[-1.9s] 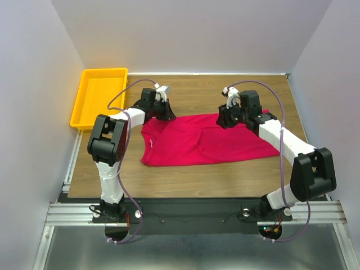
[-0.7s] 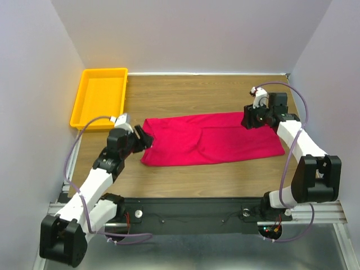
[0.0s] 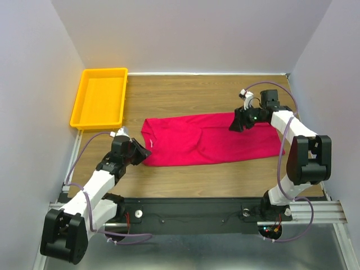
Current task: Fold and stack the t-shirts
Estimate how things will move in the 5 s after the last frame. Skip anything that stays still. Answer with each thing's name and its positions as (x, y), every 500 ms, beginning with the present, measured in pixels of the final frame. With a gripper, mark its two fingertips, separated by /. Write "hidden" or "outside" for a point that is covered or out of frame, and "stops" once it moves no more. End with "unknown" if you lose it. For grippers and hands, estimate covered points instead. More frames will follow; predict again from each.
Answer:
robot's left gripper: (149, 153)/(150, 152) (154, 159)/(154, 159) (148, 162)/(148, 162) (140, 152)/(144, 147) (138, 137)/(145, 133) (141, 126)/(149, 123) (138, 126)/(147, 123) (147, 119)/(152, 117) (144, 119)/(149, 117) (143, 121)/(149, 119) (147, 121)/(147, 121)
robot's right gripper: (229, 129)/(236, 125) (232, 140)/(240, 136) (236, 138)/(245, 134) (241, 137)/(250, 133) (253, 116)/(264, 113) (232, 113)/(235, 106) (186, 117)/(188, 109) (204, 117)/(208, 110) (217, 122)/(222, 116) (220, 123)/(225, 117) (223, 121)/(229, 116)

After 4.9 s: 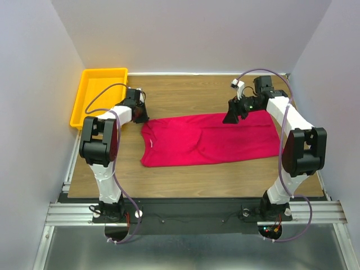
red t-shirt: (209, 140) (208, 134) (206, 128) (205, 124) (205, 124) (205, 124) (205, 124) (205, 124) (205, 125) (207, 139) (208, 142)
robot's left gripper: (146, 121)/(148, 121) (147, 114)/(147, 114) (152, 89)/(152, 89) (147, 81)/(156, 78) (124, 77)/(141, 73) (133, 138)/(146, 133) (134, 141)/(147, 135) stops
robot's right gripper: (223, 122)/(228, 116) (225, 120)/(231, 115) (229, 120)/(235, 115) (234, 122)/(243, 117) (234, 139)/(240, 130) (223, 155)/(226, 144) (231, 157)/(234, 146) (234, 157)/(235, 154) (235, 156)/(235, 156) (228, 175)/(228, 175) (205, 144)/(209, 131)

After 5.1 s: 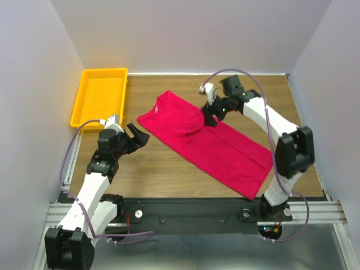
red t-shirt: (208, 142) (208, 142) (208, 142) (208, 141) (224, 137) (239, 136) (240, 136) (240, 136) (240, 136) (237, 135) (228, 134)
robot's left gripper: (136, 141)/(148, 135) (137, 141)/(149, 134) (138, 142)/(150, 136) (138, 141)/(150, 135) (139, 142)/(151, 136) (144, 140)/(155, 134) (175, 140)/(185, 138) (210, 163)/(220, 161) (221, 164)/(228, 161) (223, 162)/(223, 162) (199, 153)/(199, 153)
robot's right gripper: (204, 125)/(210, 115) (198, 107)/(207, 106) (197, 111)/(201, 110) (200, 110)/(200, 110) (228, 104)/(228, 104) (255, 107)/(255, 107) (259, 99)/(271, 103) (256, 117)/(272, 118) (260, 118)/(275, 119) stops

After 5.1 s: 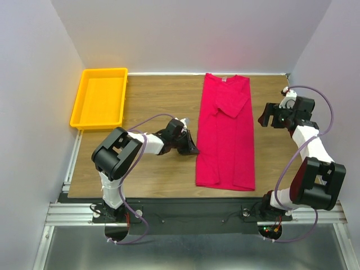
robot's left gripper: (198, 153)/(198, 153) (193, 154)/(194, 154) (180, 138)/(190, 142) (180, 139)/(187, 158) (200, 179)/(196, 193) (201, 183)/(197, 194) (201, 181)/(200, 186) (200, 182)/(200, 182) (203, 175)/(203, 175) (201, 174)/(200, 178) (197, 163)/(194, 181)
robot's right gripper: (259, 119)/(274, 120) (252, 133)/(264, 126) (243, 173)/(243, 155) (238, 182)/(235, 165) (238, 177)/(238, 160) (240, 177)/(243, 159) (240, 176)/(244, 159) (244, 188)/(240, 170) (242, 194)/(234, 178) (241, 190)/(235, 174) (240, 192)/(236, 176)

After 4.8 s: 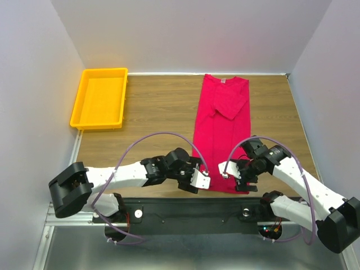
robot's left gripper: (200, 166)/(196, 184) (183, 144)/(189, 163) (172, 141)/(187, 149) (182, 165)/(194, 169) (181, 167)/(192, 172) (180, 163)/(191, 169) (180, 164)/(191, 169) (181, 165)/(192, 170) (182, 166)/(193, 171) (184, 167)/(194, 173) (200, 173)/(202, 189)
robot's right gripper: (241, 191)/(237, 174) (244, 187)/(240, 174) (252, 161)/(256, 155) (246, 157)/(252, 153) (252, 175)/(251, 162) (254, 192)/(249, 179) (249, 196)/(243, 182) (248, 195)/(244, 186) (244, 188)/(244, 187) (241, 176)/(241, 176) (240, 176)/(240, 175)

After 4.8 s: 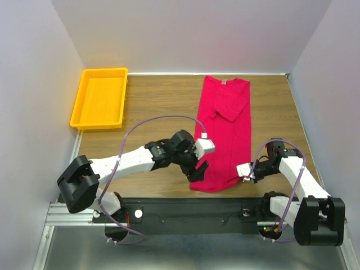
red t-shirt: (223, 135) (223, 135) (223, 135) (223, 135) (223, 134) (223, 130) (223, 125) (224, 121) (224, 118) stops
robot's left gripper: (196, 165)/(203, 179) (198, 175)/(197, 192) (198, 177)/(195, 193) (199, 182)/(197, 193) (199, 184)/(199, 184) (196, 173)/(196, 173) (203, 153)/(203, 153) (206, 132)/(206, 132) (209, 117)/(209, 117) (210, 110)/(210, 110) (209, 108)/(209, 108)
robot's right gripper: (240, 176)/(240, 175) (240, 176)/(240, 175) (240, 175)/(239, 174) (239, 174)/(239, 174) (240, 174)/(239, 173) (240, 171)/(240, 170) (241, 164)/(241, 163) (246, 152)/(246, 152) (248, 136)/(249, 136) (249, 125)/(249, 124) (248, 123)/(248, 123)

